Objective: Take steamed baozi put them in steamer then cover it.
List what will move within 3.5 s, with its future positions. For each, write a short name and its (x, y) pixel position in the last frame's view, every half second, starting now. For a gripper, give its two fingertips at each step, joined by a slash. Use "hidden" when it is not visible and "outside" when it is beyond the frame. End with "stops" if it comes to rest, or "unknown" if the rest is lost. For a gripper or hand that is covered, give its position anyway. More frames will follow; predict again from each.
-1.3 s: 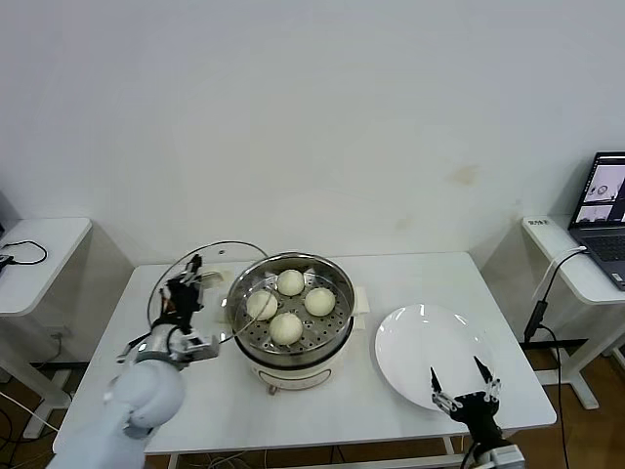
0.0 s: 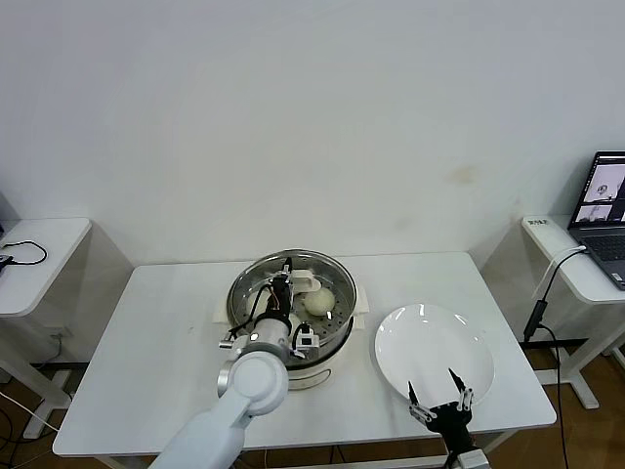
robot's left gripper: (288, 257)/(288, 260) (286, 261)/(287, 264) (285, 260)/(286, 263) (285, 257)/(287, 266) (277, 255)/(283, 282) (264, 265)/(281, 295) (190, 309)/(236, 328) (138, 369)/(186, 369)
robot's right gripper: (449, 370)/(411, 381) (446, 372)/(408, 383) (444, 373)/(406, 385) (442, 373)/(404, 385) (442, 375)/(404, 388) (446, 380)/(408, 393) (446, 383)/(407, 397) (446, 389)/(407, 403)

